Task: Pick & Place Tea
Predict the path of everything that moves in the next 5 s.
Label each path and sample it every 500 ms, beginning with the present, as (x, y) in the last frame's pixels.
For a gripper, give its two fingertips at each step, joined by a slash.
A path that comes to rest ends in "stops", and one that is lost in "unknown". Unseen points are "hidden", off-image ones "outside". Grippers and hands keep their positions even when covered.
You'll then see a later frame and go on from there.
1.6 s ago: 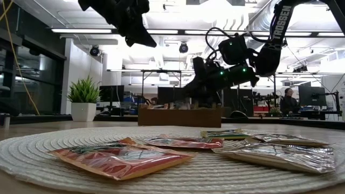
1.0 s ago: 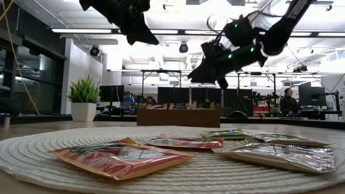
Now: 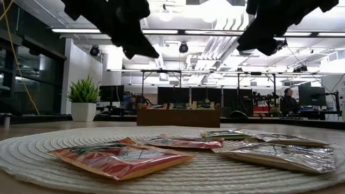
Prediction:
red tea packet: (183, 142) (183, 142) (183, 142) (183, 142) (183, 142) (183, 142) (179, 140) (171, 137) (166, 136) (164, 136) (161, 136)
robot's left gripper: (159, 53)/(159, 53) (159, 65)/(159, 65) (134, 79)/(134, 79) (126, 71)/(126, 71) (133, 88)/(133, 88) (133, 91)/(133, 91) (135, 94)/(135, 94) (128, 123)/(128, 123) (129, 128)/(135, 112) (137, 129)/(146, 112) (137, 132)/(147, 117)
robot's right gripper: (238, 44)/(237, 50) (232, 40)/(230, 49) (208, 56)/(208, 58) (214, 90)/(214, 90) (212, 108)/(212, 108) (219, 123)/(219, 123) (216, 139)/(216, 139) (198, 142)/(198, 142) (198, 142)/(198, 142) (193, 139)/(193, 139) (189, 137)/(189, 137)

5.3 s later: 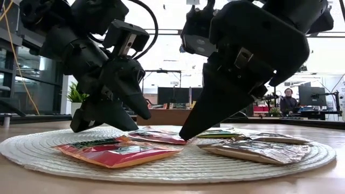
red tea packet: (158, 136) (158, 136) (158, 137) (148, 135) (135, 133) (133, 132) (152, 109) (158, 84) (146, 68) (149, 79) (150, 93)
red tea packet: (116, 151) (116, 151) (116, 151) (109, 151) (100, 151) (98, 151) (107, 150) (114, 149) stops
robot's left gripper: (137, 132)/(147, 116) (138, 132)/(148, 117) (136, 134)/(146, 119) (136, 134)/(146, 120) (137, 133)/(146, 119) (142, 124)/(142, 123) (151, 109)/(151, 109) (156, 69)/(156, 69) (148, 61)/(148, 61) (155, 70)/(155, 70) (154, 91)/(154, 91)
robot's right gripper: (183, 134)/(183, 134) (163, 123)/(163, 123) (173, 126)/(173, 126) (168, 147)/(168, 147) (158, 154)/(158, 154) (158, 155)/(158, 155) (176, 100)/(176, 102) (208, 50)/(208, 51) (209, 53)/(209, 54) (211, 56)/(211, 56) (217, 61)/(217, 62)

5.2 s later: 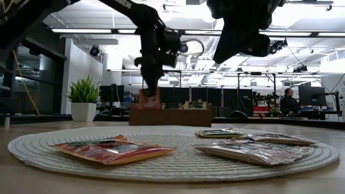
red tea packet: (149, 99) (146, 99) (145, 102) (145, 109) (146, 110) (146, 110) (146, 110) (146, 110) (146, 110) (146, 110) hidden
robot's left gripper: (155, 94)/(155, 94) (151, 95)/(151, 95) (149, 96)/(149, 95) (155, 87)/(153, 86) (150, 55)/(147, 53) (132, 45)/(129, 41) (106, 65)/(98, 56) (90, 94)/(76, 84) (88, 94)/(66, 81) (85, 123)/(58, 113) (88, 120)/(61, 109)
robot's right gripper: (217, 61)/(217, 62) (218, 61)/(218, 62) (218, 61)/(219, 63) (224, 66)/(225, 68) (252, 70)/(252, 70) (222, 39)/(222, 39) (185, 15)/(185, 15) (146, 37)/(146, 37) (129, 91)/(129, 91) (156, 117)/(156, 117) (143, 128)/(144, 128)

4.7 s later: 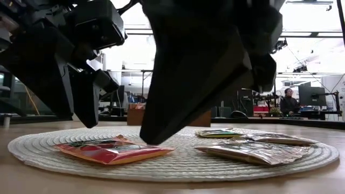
red tea packet: (114, 149) (114, 149) (100, 151) (89, 148) (89, 143) (89, 139) (90, 135) (100, 130) (112, 125) (137, 90) (143, 69)
green and yellow tea packet: (219, 133) (219, 133) (218, 134) (213, 133) (218, 130) (223, 126) (221, 132) stops
round white woven placemat: (174, 153) (174, 153) (170, 155) (162, 151) (167, 151) (173, 150) (177, 149) (179, 149) stops
robot's left gripper: (85, 123)/(59, 113) (89, 119)/(63, 108) (86, 120)/(61, 108) (77, 126)/(60, 111) (76, 147)/(62, 134) (79, 140)/(64, 120) (92, 125)/(80, 100) (83, 116)/(83, 114) (105, 116)/(105, 116) (136, 79)/(136, 79) (142, 61)/(142, 61)
robot's right gripper: (154, 130)/(154, 130) (140, 126)/(141, 126) (131, 159)/(131, 159) (120, 152)/(120, 152) (119, 149)/(119, 149) (117, 147)/(117, 147) (117, 145)/(117, 145) (116, 146)/(116, 146) (155, 92)/(155, 92) (231, 55)/(231, 55) (266, 38)/(266, 38)

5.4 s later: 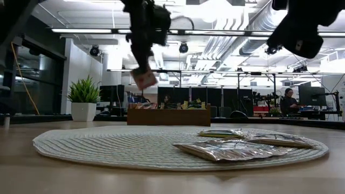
red tea packet: (146, 110) (143, 110) (140, 110) (138, 111) stops
red tea packet: (143, 77) (141, 98) (138, 100) (138, 103) (139, 106) stops
wooden tea box: (169, 116) (166, 116) (163, 116) (161, 116) stops
robot's left gripper: (142, 75)/(142, 75) (142, 91)/(142, 91) (140, 96)/(140, 96) (140, 98)/(140, 98) (136, 106)/(136, 106) (139, 107)/(137, 107) (146, 96)/(140, 96) (168, 66)/(165, 64) (175, 48)/(171, 44) (183, 55)/(180, 50) (182, 62)/(179, 48)
robot's right gripper: (269, 45)/(269, 45) (252, 39)/(252, 39) (248, 42)/(248, 42) (248, 44)/(248, 44) (248, 44)/(248, 44) (249, 45)/(249, 45) (251, 46)/(251, 46) (255, 47)/(255, 47) (275, 66)/(275, 66) (291, 67)/(291, 67) (287, 59)/(287, 59)

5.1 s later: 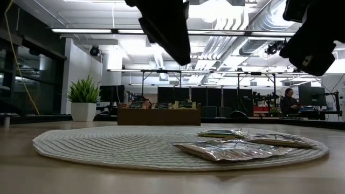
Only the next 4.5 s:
robot's left gripper: (186, 57)/(185, 46) (186, 65)/(186, 64) (188, 87)/(188, 87) (184, 109)/(184, 109) (185, 100)/(184, 100) (186, 94)/(185, 94) (191, 91)/(191, 91) (197, 89)/(196, 88) (198, 95)/(197, 95) (199, 105)/(194, 99)
robot's right gripper: (282, 56)/(282, 56) (260, 64)/(260, 64) (243, 111)/(243, 111) (233, 112)/(233, 112) (230, 111)/(230, 111) (217, 115)/(217, 115) (229, 123)/(229, 123) (238, 133)/(238, 133) (241, 136)/(241, 136) (241, 137)/(241, 137)

